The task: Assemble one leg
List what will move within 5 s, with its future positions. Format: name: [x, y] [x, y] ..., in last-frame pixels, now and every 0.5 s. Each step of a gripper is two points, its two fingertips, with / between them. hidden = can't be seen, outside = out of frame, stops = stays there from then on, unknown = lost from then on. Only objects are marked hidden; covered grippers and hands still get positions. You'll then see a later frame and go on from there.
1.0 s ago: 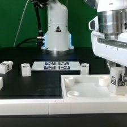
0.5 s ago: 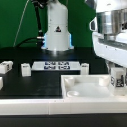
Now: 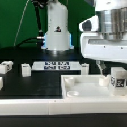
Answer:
gripper: [108, 75]/outside [105, 76]/outside [108, 78]/outside [113, 77]/[125, 77] [114, 76]/[124, 78] [119, 76]/[124, 78] [120, 76]/[122, 79] [112, 75]/[126, 80] [108, 76]/outside [106, 77]/outside [111, 78]/outside

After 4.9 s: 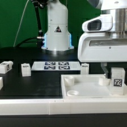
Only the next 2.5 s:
gripper: [110, 78]/outside [113, 78]/[125, 78] [113, 77]/[123, 79] [118, 77]/[122, 80] [118, 77]/[118, 80] [112, 76]/[119, 82]

